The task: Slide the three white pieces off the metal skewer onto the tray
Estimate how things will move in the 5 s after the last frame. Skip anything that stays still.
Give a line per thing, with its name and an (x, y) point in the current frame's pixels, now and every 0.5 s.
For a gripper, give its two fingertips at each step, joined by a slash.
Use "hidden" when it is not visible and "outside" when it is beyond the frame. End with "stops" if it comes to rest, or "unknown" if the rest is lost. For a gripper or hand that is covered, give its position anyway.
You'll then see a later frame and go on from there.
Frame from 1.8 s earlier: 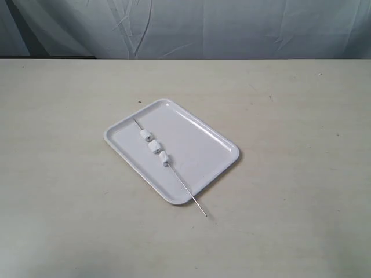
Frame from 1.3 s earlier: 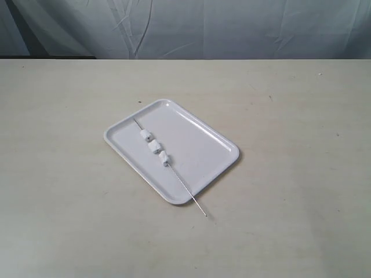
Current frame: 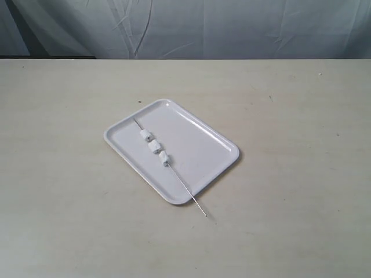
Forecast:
metal skewer: (170, 167) (170, 167) (170, 167) (170, 167) (170, 167) (170, 167) (170, 167) (170, 167) (170, 167) (163, 172) (179, 157)
white marshmallow piece: (146, 135) (146, 135) (146, 135) (146, 135) (146, 135) (146, 135) (146, 135) (146, 135) (146, 135) (137, 139) (149, 123)
white marshmallow piece: (155, 147) (155, 147) (155, 147) (155, 147) (155, 147) (155, 147) (155, 147) (155, 147) (155, 147) (147, 151) (160, 136)
white marshmallow piece: (164, 158) (164, 158) (164, 158) (164, 158) (164, 158) (164, 158) (164, 158) (164, 158) (164, 158) (156, 162) (172, 148)
robot's left gripper: outside outside (122, 92)/(122, 92) (124, 120)/(124, 120) (118, 130)/(121, 129) (111, 125)/(118, 123) (120, 119)/(130, 114) (120, 123)/(130, 118) (120, 123)/(130, 119) (120, 125)/(130, 122) (119, 123)/(135, 103)
robot's right gripper: outside outside (210, 132)/(210, 132) (173, 189)/(190, 178) (177, 203)/(193, 193) (190, 221)/(206, 211) (190, 217)/(201, 210) (189, 215)/(198, 210) (188, 222)/(196, 218) (191, 217)/(192, 217) (215, 212)/(216, 212)

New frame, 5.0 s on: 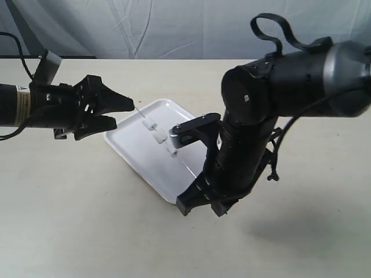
metal skewer: (179, 157) (183, 155) (185, 153) (182, 152) (184, 157) (196, 170) (208, 183) (207, 168) (205, 149) (200, 151) (193, 153)
white marshmallow piece: (149, 123) (153, 116) (155, 109) (153, 109) (149, 109) (143, 110) (136, 111) (150, 147) (152, 142) stops
white marshmallow piece: (160, 136) (164, 129) (166, 124) (163, 123) (166, 127) (176, 139) (186, 151) (189, 134) (193, 114) (189, 115) (181, 118)
white marshmallow piece: (172, 148) (175, 144) (177, 140) (174, 140) (177, 144) (187, 157) (198, 169) (200, 153) (200, 135) (195, 136) (188, 138)
robot's left gripper: (119, 123)/(135, 103) (148, 125)/(157, 99) (157, 118)/(162, 97) (156, 117)/(161, 96) (155, 115)/(160, 95) (156, 108)/(158, 101) (137, 102)/(139, 95) (144, 134)/(154, 124) (170, 118)/(174, 106) (183, 122)/(188, 109) (184, 121)/(188, 109)
robot's right gripper: (215, 212)/(216, 212) (222, 213)/(222, 213) (219, 215)/(220, 215) (211, 217)/(212, 217) (208, 218)/(209, 218) (206, 219)/(207, 219) (250, 263)/(251, 263) (237, 247)/(238, 246) (223, 222)/(224, 222) (215, 225)/(216, 225) (211, 230)/(211, 229)

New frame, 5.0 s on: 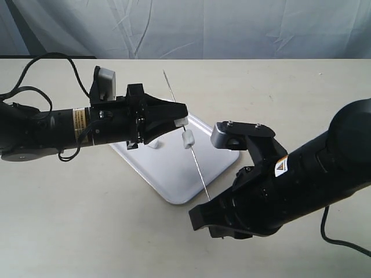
metal skewer: (193, 153) (195, 153) (201, 176) (206, 181) (207, 162) (208, 144) (197, 151) (197, 150) (196, 161) (207, 202) (199, 181)
white marshmallow piece: (181, 118) (182, 117) (159, 119) (145, 131) (156, 140) (168, 148) stops
white marshmallow piece: (188, 138) (190, 138) (195, 161) (200, 166) (203, 147) (206, 128) (194, 136) (194, 132) (184, 121) (154, 104) (146, 133)
robot's left gripper: (184, 121)/(188, 109) (185, 116)/(187, 111) (144, 96)/(145, 91) (147, 131)/(151, 129) (163, 127)/(172, 120) (189, 136)/(195, 128) (199, 140)/(204, 131) (200, 141)/(203, 137) (196, 129)/(198, 125) (152, 99)/(153, 94) (147, 138)/(155, 135)
robot's right gripper: (211, 230)/(211, 229) (214, 234)/(214, 234) (238, 277)/(239, 277) (230, 259)/(231, 258) (218, 236)/(219, 236) (210, 217)/(211, 217) (203, 227)/(203, 227) (202, 227)/(203, 227) (202, 239)/(203, 239) outside (222, 248)/(222, 248)

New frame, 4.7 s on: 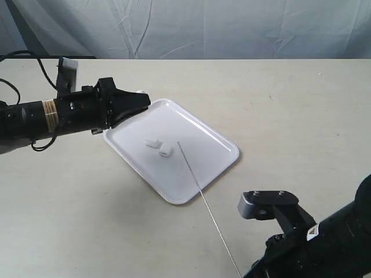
metal skewer: (215, 222) (188, 154) (179, 153) (180, 154) (189, 156) stops
white marshmallow piece: (141, 98) (149, 156) (145, 159) stops
robot's left gripper: (148, 106)/(150, 102) (144, 139)/(155, 138) (113, 146)/(134, 145) (98, 113)/(121, 114) (69, 115)/(94, 118) (24, 126)/(50, 138) (33, 170)/(53, 201) stops
robot's right gripper: outside (218, 218)/(219, 218) (202, 194)/(203, 194) (198, 202)/(207, 198) (189, 190)/(209, 181) (204, 179)/(226, 166) (263, 263)/(277, 239) (264, 266)/(279, 243) outside outside outside

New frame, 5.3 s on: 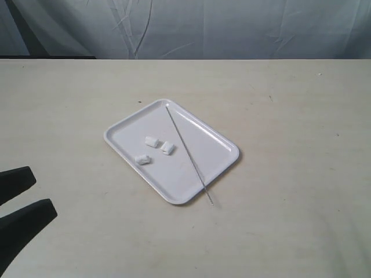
robot's left gripper: (35, 172)/(54, 204) (35, 172)/(54, 204) (35, 172)/(54, 204) (28, 167)/(49, 198) outside outside outside outside outside outside outside

